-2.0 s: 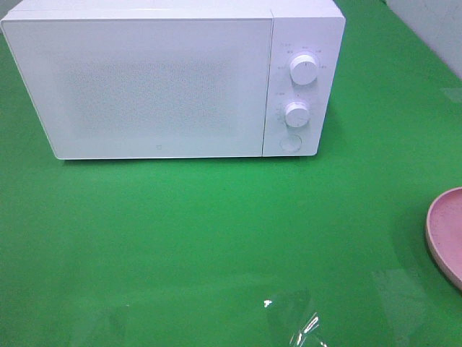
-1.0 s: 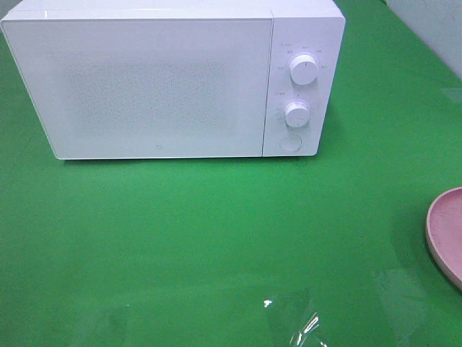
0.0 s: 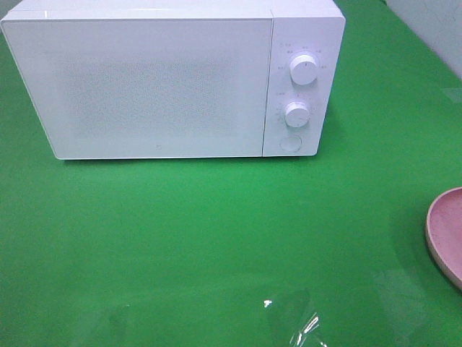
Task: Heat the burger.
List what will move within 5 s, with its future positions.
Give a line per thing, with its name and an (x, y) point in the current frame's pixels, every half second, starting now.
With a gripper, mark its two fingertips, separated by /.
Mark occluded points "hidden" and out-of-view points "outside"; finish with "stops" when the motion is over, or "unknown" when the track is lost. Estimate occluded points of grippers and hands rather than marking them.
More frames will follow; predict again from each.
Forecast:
black robot gripper: outside outside (461, 127)/(461, 127) (448, 128)/(451, 128) (417, 131)/(421, 131) (389, 139)/(393, 139) (349, 150)/(353, 150) (322, 151)/(326, 151) (315, 153)/(318, 153) (309, 154)/(311, 156) (304, 155)/(305, 159)

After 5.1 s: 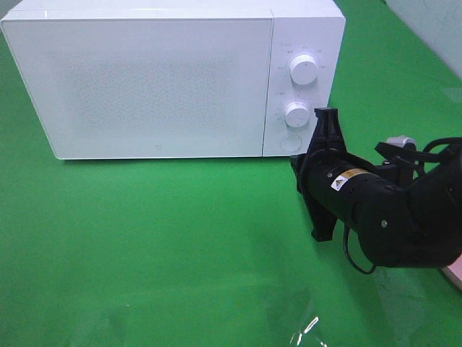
white microwave door: (148, 89) (148, 89) (148, 89) (148, 89) (146, 92) (138, 108) (129, 124) (101, 146) (78, 159) (74, 162) (74, 162)
black robot gripper: (303, 155)/(303, 159) (297, 149)/(297, 152) (293, 144)/(293, 147) (290, 143)/(290, 147) (290, 141)/(290, 145) (290, 141)/(290, 145) (289, 141)/(289, 145) (289, 141)/(289, 145) (291, 142)/(291, 146) (292, 149)/(293, 153) (291, 160)/(292, 163)

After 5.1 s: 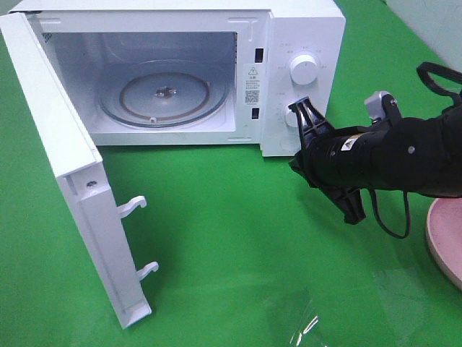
black robot gripper: (291, 162)/(292, 166) (298, 177)/(301, 180) (329, 199)/(333, 201) (384, 210)/(388, 211) (441, 201)/(446, 202) (441, 222)/(461, 214) (428, 243)/(461, 227) (416, 254)/(452, 237) (404, 267)/(442, 246) (401, 270)/(440, 249) (404, 267)/(439, 251)

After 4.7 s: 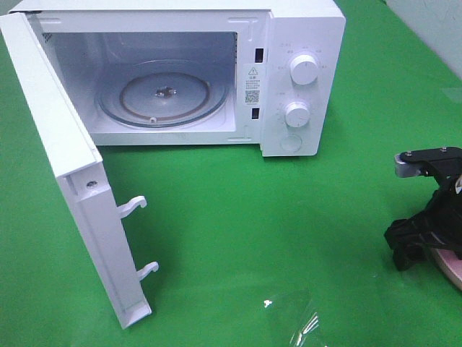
pink plate: (461, 240) (461, 240) (461, 240) (461, 240) (461, 237) hidden hidden (461, 220) (461, 216) (450, 212) (405, 207)
burger: hidden hidden hidden hidden hidden hidden hidden hidden (461, 177) (441, 173) (386, 166)
black robot gripper: (401, 270)/(440, 249) (407, 266)/(439, 251) (419, 264)/(438, 253) (429, 262)/(438, 254) (444, 271)/(451, 262) (458, 260)/(460, 253) (461, 250)/(461, 243) (461, 263)/(461, 255) (461, 272)/(461, 265) (443, 273)/(446, 266) (415, 266)/(417, 259)

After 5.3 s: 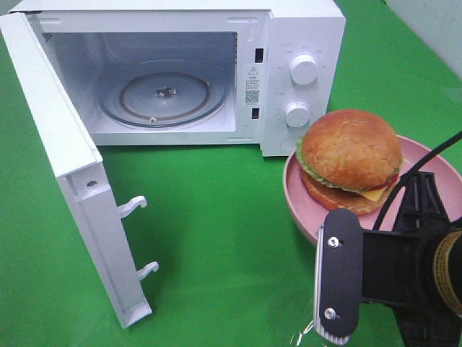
pink plate: (375, 204) (348, 202) (321, 200) (307, 186) (278, 168) (246, 155) (222, 151) (198, 139) (180, 129) (167, 120) (164, 106)
burger: (350, 160) (317, 168) (284, 176) (271, 163) (245, 147) (217, 133) (196, 128) (174, 117) (157, 108) (144, 101) (143, 87)
black robot gripper: (397, 262)/(399, 254) (385, 253)/(387, 246) (373, 244)/(376, 237) (363, 224)/(365, 217) (333, 202)/(335, 196) (299, 185)/(301, 178) (272, 178)/(274, 172) (242, 162)/(244, 157) (220, 148)/(222, 143) (202, 138)/(205, 132) (192, 127)/(194, 121)

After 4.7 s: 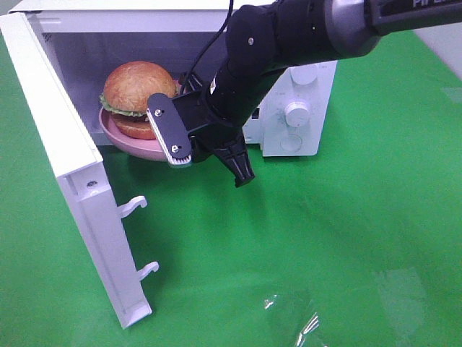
pink plate: (163, 118) (165, 98) (164, 97) (162, 96) stops
burger: (140, 100) (146, 78) (143, 76) (140, 75) stops
black robot gripper: (196, 135)/(199, 129) (189, 121)/(191, 116) (186, 121)/(187, 115) (182, 121)/(184, 113) (179, 124)/(183, 108) (180, 130)/(185, 104) (196, 144)/(201, 112) (220, 155)/(225, 123) (246, 178)/(255, 146) (291, 203)/(303, 170) (361, 228)/(375, 194)

